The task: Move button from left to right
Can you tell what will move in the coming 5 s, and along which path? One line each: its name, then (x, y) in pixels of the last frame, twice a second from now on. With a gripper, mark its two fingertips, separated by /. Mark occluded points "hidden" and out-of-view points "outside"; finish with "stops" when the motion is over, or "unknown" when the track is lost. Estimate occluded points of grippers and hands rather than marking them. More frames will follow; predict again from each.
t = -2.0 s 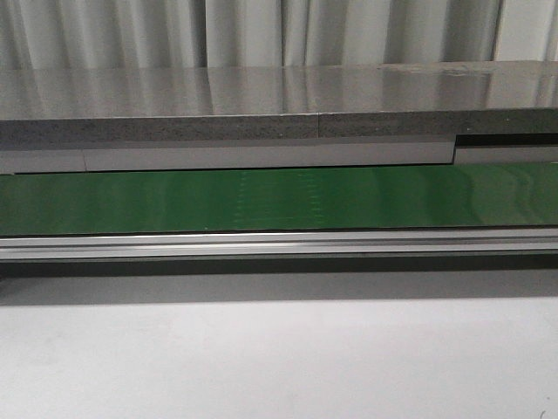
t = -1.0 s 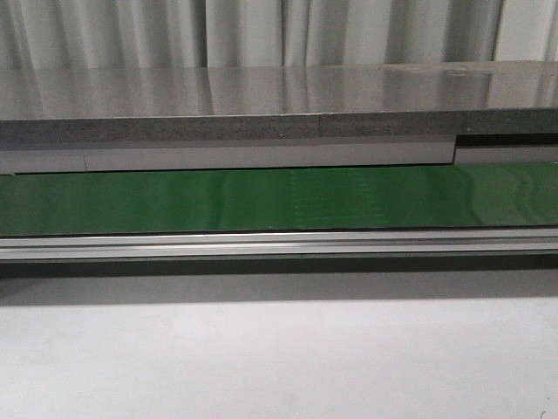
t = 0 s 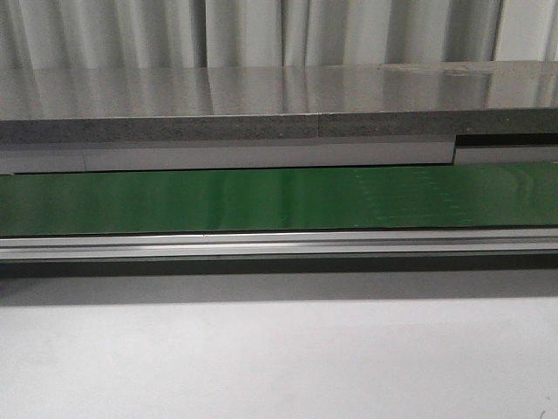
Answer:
yellow push button with black body: hidden hidden hidden (1, 184) (28, 187) (54, 191) (81, 194) (120, 193) (158, 192) (198, 191) (239, 190)

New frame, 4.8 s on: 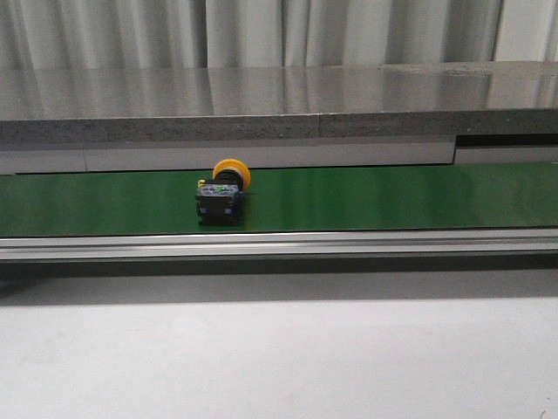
yellow push button with black body: (223, 190) (263, 190) (303, 189) (343, 188) (385, 187) (426, 187) (457, 187) hidden hidden hidden hidden
robot's right gripper: outside outside outside outside (501, 121)/outside (412, 155)/(466, 159) (429, 210)/(471, 207) (450, 110)/(492, 104) outside outside outside

